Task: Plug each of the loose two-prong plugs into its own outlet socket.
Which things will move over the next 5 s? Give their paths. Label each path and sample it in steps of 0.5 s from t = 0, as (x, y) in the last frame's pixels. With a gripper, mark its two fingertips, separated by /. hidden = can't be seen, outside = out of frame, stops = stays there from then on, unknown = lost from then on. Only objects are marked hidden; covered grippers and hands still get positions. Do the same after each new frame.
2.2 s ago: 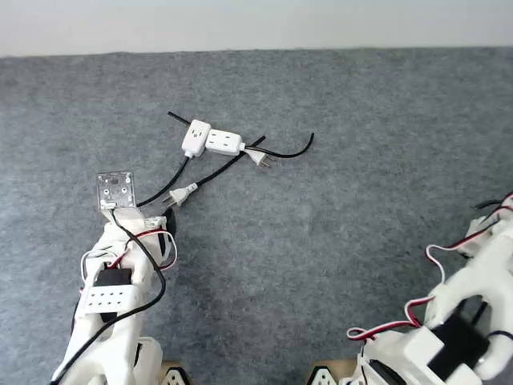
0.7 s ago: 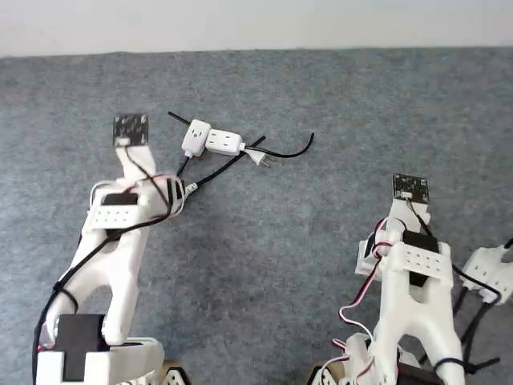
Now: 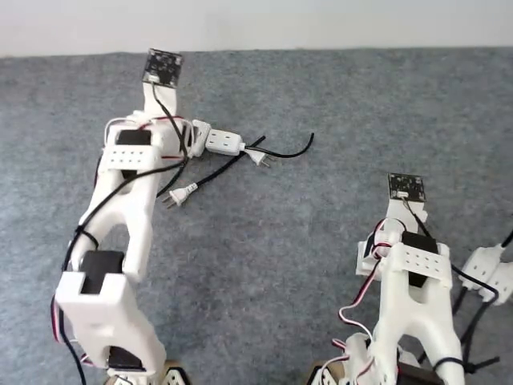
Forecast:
white outlet socket with black cord: (188, 152) (188, 152) (189, 153) (194, 163) (198, 191) (202, 220) (210, 247) (230, 264) stops
left gripper: (169, 144)/(192, 149) (167, 140)/(189, 144) (176, 137)/(198, 143) (190, 148)/(211, 157) (195, 178)/(214, 186) (200, 208)/(217, 216) (207, 235)/(224, 244) (223, 251)/(240, 259) (225, 253)/(240, 264) (226, 252)/(239, 265) (226, 249)/(241, 260)

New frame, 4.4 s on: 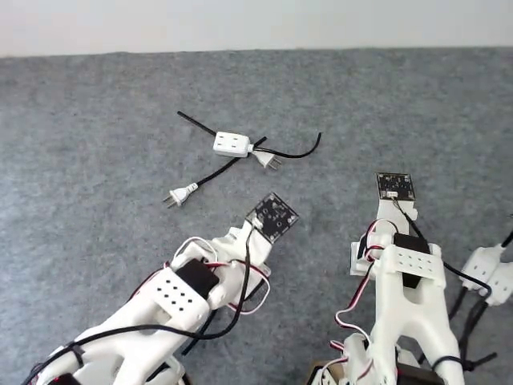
left gripper: (226, 253)/(238, 266) (226, 249)/(241, 261) (226, 246)/(243, 255) (226, 243)/(246, 249) (209, 250)/(230, 254) (194, 252)/(215, 258) (159, 245)/(174, 246) (135, 243)/(144, 241) stops
right gripper: (370, 266)/(381, 266) (370, 266)/(381, 266) (370, 266)/(381, 266) (370, 266)/(381, 266) (370, 266)/(381, 266) (370, 266)/(381, 266) (368, 255)/(379, 254) (337, 249)/(348, 245) (321, 279)/(317, 261) (319, 285)/(313, 265) (321, 285)/(316, 266)

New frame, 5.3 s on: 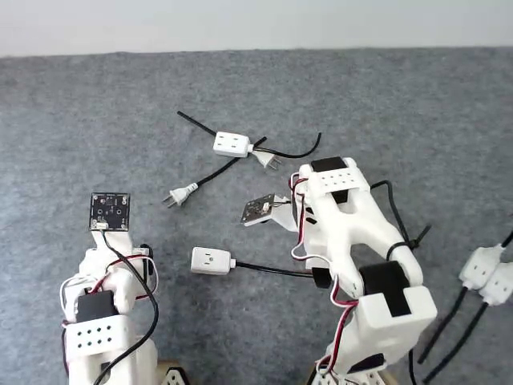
white outlet socket with black cord: (232, 264) (230, 263) (243, 259) (258, 254) (274, 249) (291, 227) hidden hidden (295, 234) stops
right gripper: (322, 285)/(317, 266) (321, 277)/(319, 268) (316, 256)/(316, 249) (311, 233)/(313, 226) (305, 209)/(309, 202) (310, 181)/(315, 174) (297, 184)/(302, 176) (278, 205)/(282, 197) (250, 269)/(251, 261) (253, 261)/(256, 251) (256, 254)/(262, 240)

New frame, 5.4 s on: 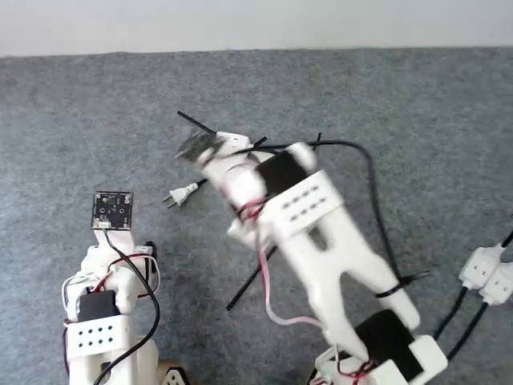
white outlet socket with black cord: (293, 233) (293, 233) (293, 233) (293, 233) (288, 233) (276, 238) (254, 246) (222, 248) (211, 252) stops
left gripper: (142, 241)/(151, 242) (179, 239)/(199, 245) (231, 229)/(258, 240) (273, 217)/(297, 233) (285, 212)/(308, 227) (273, 217)/(297, 225) (248, 223)/(272, 227) (212, 226)/(236, 228) (198, 232)/(222, 232) (189, 240)/(215, 240) (137, 233)/(156, 224)
right gripper: (258, 248)/(266, 232) (362, 249)/(378, 250) (413, 264)/(424, 270) (422, 268)/(431, 276) (422, 269)/(431, 276) (420, 268)/(429, 275) (418, 268)/(427, 274) (416, 268)/(426, 274) (416, 268)/(426, 274) (405, 265)/(415, 271) (353, 220)/(367, 225)

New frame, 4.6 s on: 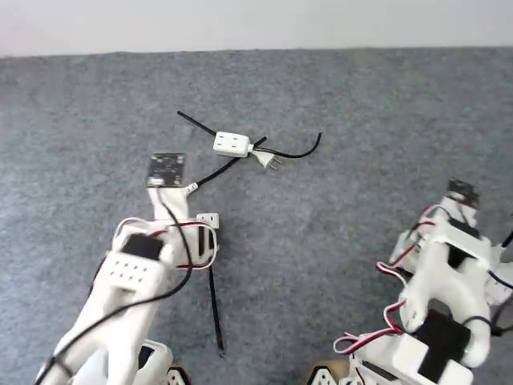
left gripper: (188, 242)/(214, 241) (124, 230)/(142, 220) (117, 229)/(133, 219) (111, 228)/(124, 217) (99, 229)/(113, 219) (99, 229)/(113, 219) (101, 229)/(115, 219) (102, 230)/(115, 220) (103, 231)/(116, 222) (104, 232)/(117, 222) (109, 233)/(123, 225)
right gripper: (402, 264)/(413, 270) (341, 209)/(356, 214) (297, 198)/(315, 201) (253, 187)/(274, 188) (204, 185)/(227, 184) (191, 190)/(213, 188) (187, 196)/(209, 193) (183, 191)/(206, 188) (180, 186)/(203, 182) (185, 189)/(200, 175) (191, 191)/(198, 171)

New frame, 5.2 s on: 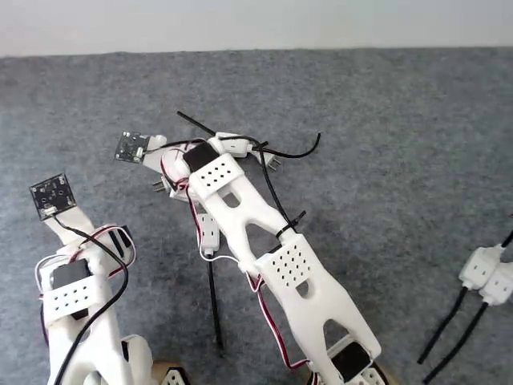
white two-prong plug with black cord: (200, 172) (200, 172) (201, 174) (203, 178) (209, 168) (235, 144) (283, 188) (330, 232) (359, 259) (362, 259) (365, 260)
right gripper: (192, 190)/(198, 169) (188, 193)/(189, 172) (195, 187)/(194, 170) (195, 185)/(194, 177) (203, 174)/(204, 166) (229, 148)/(233, 140) (277, 188)/(283, 182) (325, 229)/(333, 224) (360, 266)/(370, 260) (376, 297)/(387, 287) (393, 328)/(404, 314)

